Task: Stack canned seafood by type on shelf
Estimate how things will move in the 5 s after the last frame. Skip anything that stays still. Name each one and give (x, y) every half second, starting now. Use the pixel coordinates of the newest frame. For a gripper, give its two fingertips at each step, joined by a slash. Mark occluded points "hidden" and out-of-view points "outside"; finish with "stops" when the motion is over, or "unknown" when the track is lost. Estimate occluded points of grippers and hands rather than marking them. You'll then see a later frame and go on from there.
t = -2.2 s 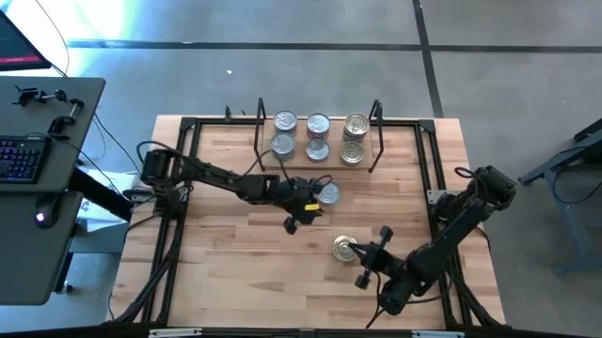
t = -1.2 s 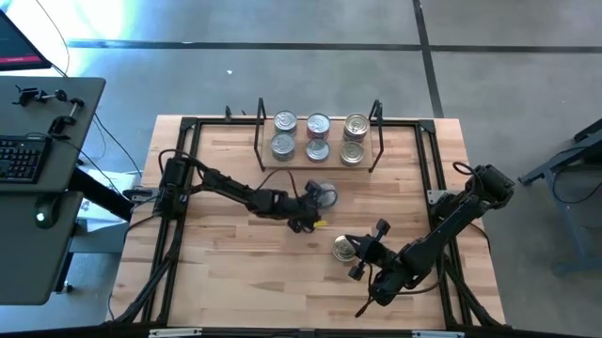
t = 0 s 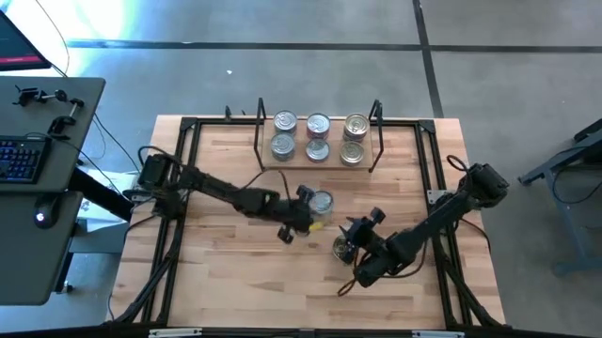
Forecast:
pink can with silver lid: (321, 204) (321, 202) (317, 200) (315, 202) (314, 201) (314, 200) (312, 199) (314, 194) (320, 172) (321, 151) (320, 150)
robot's left gripper: (313, 216)/(311, 219) (307, 201)/(303, 214) (308, 194)/(306, 207) (298, 198)/(295, 211) (312, 204)/(307, 215) (310, 207)/(309, 209) (306, 209)/(306, 209) (312, 209)/(312, 209) (320, 177)/(320, 177) (318, 157)/(318, 157) (319, 155)/(319, 155)
robot's right gripper: (341, 225)/(346, 218) (336, 211)/(344, 196) (324, 211)/(328, 195) (323, 215)/(327, 199) (323, 215)/(326, 200) (321, 216)/(325, 200) (324, 223)/(328, 206) (331, 239)/(338, 222) (336, 242)/(344, 225) stops

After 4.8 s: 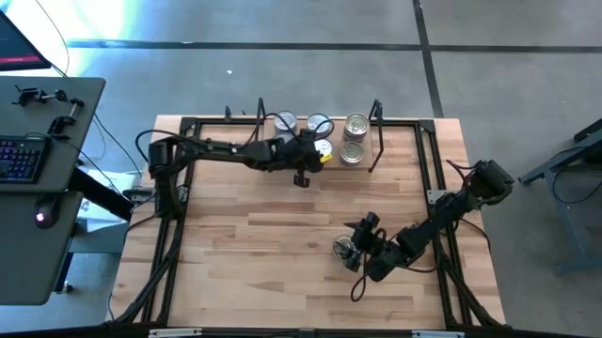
can with gold lid: (345, 249) (345, 249) (345, 249) (345, 249) (335, 223) (331, 212) stops
robot's left gripper: (319, 156)/(319, 156) (318, 148)/(318, 152) (316, 163)/(316, 168) (321, 226)/(320, 227) (325, 242)/(325, 242) (317, 205)/(317, 205) (318, 212)/(318, 212) (320, 217)/(319, 217) (305, 201)/(305, 204) (304, 212)/(304, 213) (315, 225)/(314, 228)
robot's right gripper: (336, 242)/(344, 225) (336, 242)/(344, 225) (340, 239)/(347, 222) (361, 270)/(367, 255) (350, 237)/(359, 224) (338, 241)/(346, 226) (344, 226)/(353, 212) (334, 234)/(343, 218) (331, 224)/(332, 209) (330, 222)/(329, 216) (331, 223)/(331, 222)

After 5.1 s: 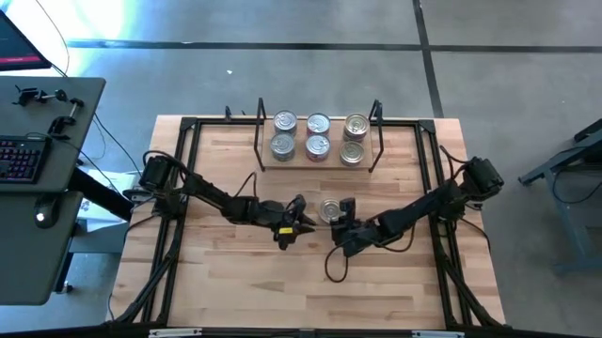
can with gold lid: (330, 210) (327, 211) (327, 213) (323, 214) (321, 214) (323, 215) (320, 222) stops
robot's left gripper: (317, 225)/(315, 229) (321, 217)/(317, 223) (319, 221)/(319, 221) (319, 226)/(319, 226) (321, 230)/(321, 231) (297, 201)/(297, 201) (281, 198)/(281, 198) (289, 218)/(289, 218) (294, 230)/(294, 230) (300, 233)/(300, 233) (296, 222)/(296, 222)
robot's right gripper: (331, 223)/(331, 223) (328, 223)/(328, 223) (325, 224)/(325, 222) (325, 230)/(323, 221) (322, 222)/(322, 221) (324, 226)/(324, 226) (319, 227)/(319, 227) (330, 211)/(330, 210) (323, 215)/(328, 205) (319, 218)/(320, 216) (323, 214)/(323, 214)

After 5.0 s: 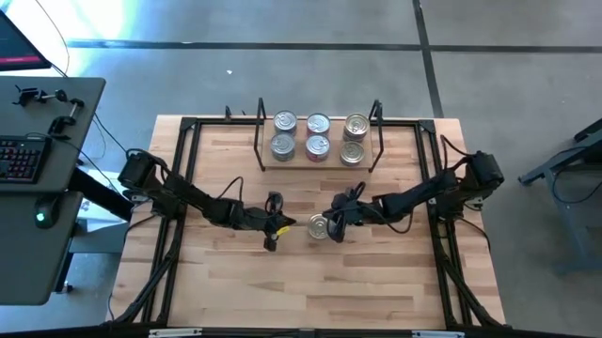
robot's left gripper: (296, 222)/(296, 222) (302, 227)/(301, 230) (312, 229)/(307, 237) (316, 230)/(314, 232) (315, 232)/(315, 232) (317, 234)/(317, 234) (318, 233)/(318, 233) (305, 222)/(305, 222) (288, 212)/(288, 212) stops
robot's right gripper: (323, 214)/(323, 214) (324, 210)/(324, 210) (324, 210)/(324, 210) (324, 211)/(324, 211) (324, 212)/(325, 209) (328, 240)/(328, 229) (322, 245)/(322, 236) (319, 234)/(319, 232) (321, 232)/(321, 232) (323, 228)/(323, 228) (329, 230)/(330, 223)

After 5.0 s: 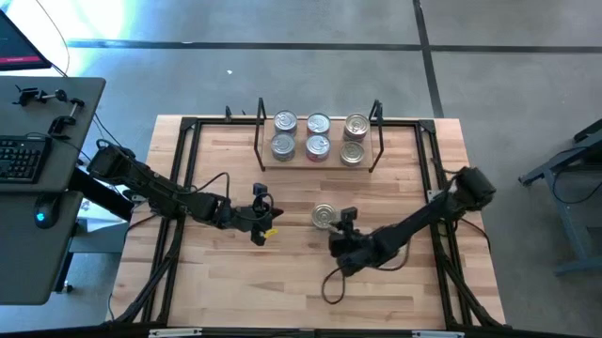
can with gold lid: (324, 217) (324, 217) (325, 209) (322, 212) (324, 206) (336, 194) (348, 157) (351, 148) stops
robot's left gripper: (283, 211)/(283, 211) (283, 212)/(283, 212) (283, 212)/(283, 212) (283, 212)/(283, 212) (283, 212)/(283, 212) (283, 212)/(283, 212) (283, 212)/(283, 212) (283, 212)/(283, 212) (282, 214)/(282, 214) (265, 200)/(265, 200) (257, 196)/(257, 196)
robot's right gripper: (329, 230)/(330, 223) (321, 233)/(321, 226) (323, 221)/(323, 221) (320, 223)/(320, 223) (319, 221)/(319, 221) (330, 206)/(330, 206) (341, 164)/(341, 164) (346, 158)/(346, 157) (345, 160)/(349, 151) (333, 192)/(335, 182) (356, 201)/(358, 191)

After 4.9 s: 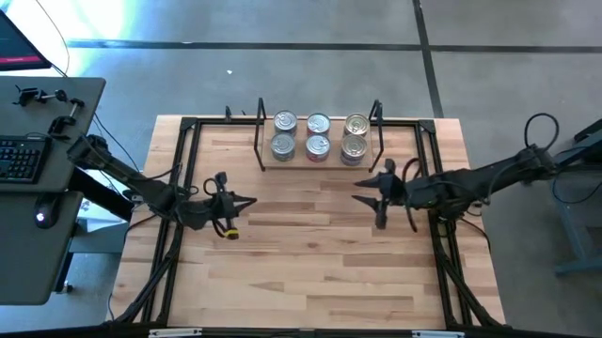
robot's left gripper: (257, 199)/(257, 199) (256, 189)/(256, 189) (247, 183)/(247, 183) (247, 184)/(247, 184) (242, 178)/(242, 178) (238, 191)/(238, 191) (238, 200)/(238, 200) stops
robot's right gripper: (351, 196)/(353, 185) (369, 201)/(369, 195) (381, 199)/(380, 196) (381, 211)/(380, 207) (381, 209)/(379, 206) (380, 209)/(379, 206) (380, 210)/(379, 206) (380, 210)/(379, 206) (380, 210)/(379, 206) (377, 199)/(377, 196) (377, 199)/(377, 196)

